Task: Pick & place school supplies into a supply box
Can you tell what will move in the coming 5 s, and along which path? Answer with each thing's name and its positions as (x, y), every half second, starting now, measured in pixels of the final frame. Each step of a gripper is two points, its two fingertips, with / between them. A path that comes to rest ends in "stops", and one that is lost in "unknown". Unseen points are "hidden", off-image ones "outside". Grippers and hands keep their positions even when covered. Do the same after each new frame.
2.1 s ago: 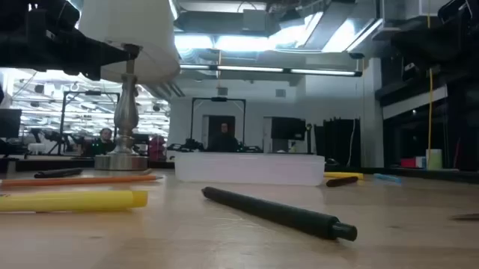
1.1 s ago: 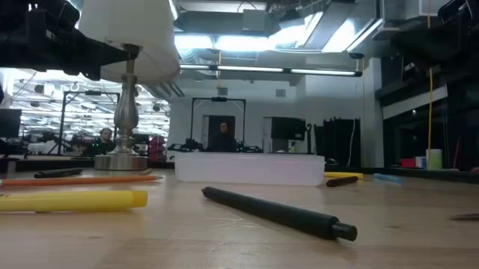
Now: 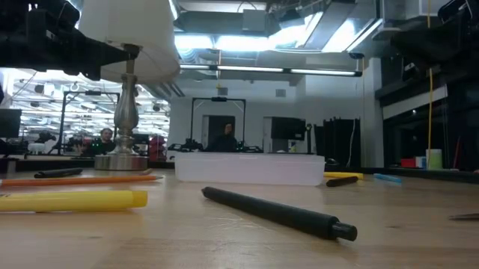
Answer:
robot's left gripper: (129, 56)/(129, 56) (129, 56)/(129, 56) (129, 56)/(129, 56) (129, 56)/(129, 56) (129, 56)/(129, 56) (129, 56)/(129, 56) (129, 57)/(129, 57) (128, 65)/(128, 65) stops
robot's right gripper: (396, 37)/(393, 40) (396, 37)/(393, 40) (396, 37)/(393, 40) (396, 37)/(393, 40) (396, 37)/(393, 40) (396, 37)/(393, 40) (396, 37)/(393, 40) (396, 37)/(393, 40) (384, 44)/(382, 47) (379, 52)/(377, 53) (370, 51)/(370, 52)

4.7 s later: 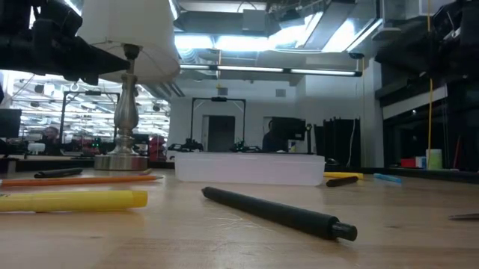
robot's left gripper: (130, 66)/(129, 66) (133, 70)/(133, 70) (145, 76)/(145, 76) (150, 79)/(150, 79) (150, 79)/(150, 79) (158, 68)/(158, 68) stops
robot's right gripper: (377, 56)/(376, 57) (364, 59)/(364, 59) (343, 39)/(343, 40) (333, 49)/(333, 50) (337, 56)/(338, 57) (349, 85)/(349, 86) (364, 94)/(364, 94) (374, 111)/(375, 111) (386, 126)/(389, 126) (377, 143)/(391, 143) (380, 157)/(394, 158)

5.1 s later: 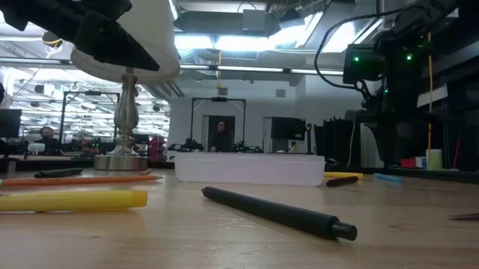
light blue pen: (388, 178) (388, 178) (388, 178) (388, 178) (388, 178) (387, 178) (387, 174) (377, 153) (349, 115) (321, 78) (296, 62)
robot's right gripper: (382, 160)/(397, 160) (380, 168)/(394, 170) (380, 177)/(394, 178) (382, 182)/(397, 182) (383, 183)/(396, 183) (387, 184)/(394, 185) (387, 181)/(391, 181) (376, 157)/(379, 158) (347, 109)/(349, 111) (316, 57)/(316, 59) (293, 57)/(293, 59)

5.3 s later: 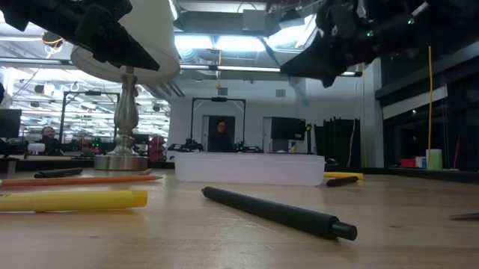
light blue pen: (284, 71) (270, 71) (254, 99) (253, 121) (252, 142) (249, 159) (248, 164) (248, 172) (248, 177) stops
robot's right gripper: (281, 70)/(281, 72) (267, 70)/(268, 72) (252, 98)/(253, 99) (252, 114)/(254, 115) (255, 149)/(257, 150) (251, 163)/(253, 164) (248, 162)/(250, 162) (247, 162)/(250, 162) (247, 151)/(251, 152) (260, 95)/(263, 95) (278, 103)/(280, 104)

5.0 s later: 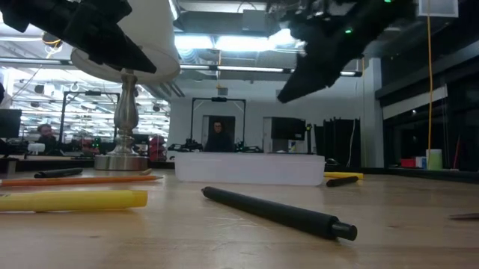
robot's left gripper: (155, 69)/(155, 69) (153, 69)/(153, 69) (148, 70)/(148, 70) (118, 80)/(118, 80) (106, 90)/(106, 90) (89, 102)/(89, 102) (86, 102)/(86, 102) (83, 104)/(85, 99) (81, 133)/(85, 130) (86, 156)/(91, 156) (90, 170)/(94, 171)
robot's right gripper: (279, 100)/(281, 101) (294, 95)/(295, 95) (286, 75)/(287, 76) (286, 76)/(287, 77) stops

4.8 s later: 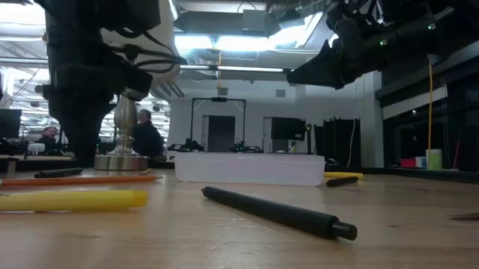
orange pencil: (78, 180) (78, 180) (78, 180) (79, 181) (81, 181) (81, 147) (110, 114) (147, 83) (184, 52) (216, 52) (245, 68)
robot's left gripper: (87, 163)/(90, 164) (83, 179)/(85, 181) (82, 180)/(84, 183) (85, 181)/(86, 182) (83, 182)/(83, 182) (85, 148)/(84, 148) (120, 82)/(119, 81) (161, 53)/(160, 52) (186, 47)/(185, 46) (211, 42)/(210, 41) (245, 67)/(245, 66)
robot's right gripper: (287, 78)/(287, 80) (287, 80)/(288, 81) (287, 80)/(288, 81) (287, 80)/(288, 81) (287, 80)/(288, 81) (287, 80)/(288, 81) (288, 81)/(288, 82) (287, 80)/(288, 81) (287, 80)/(288, 81) (288, 77)/(289, 78) (301, 77)/(301, 79)

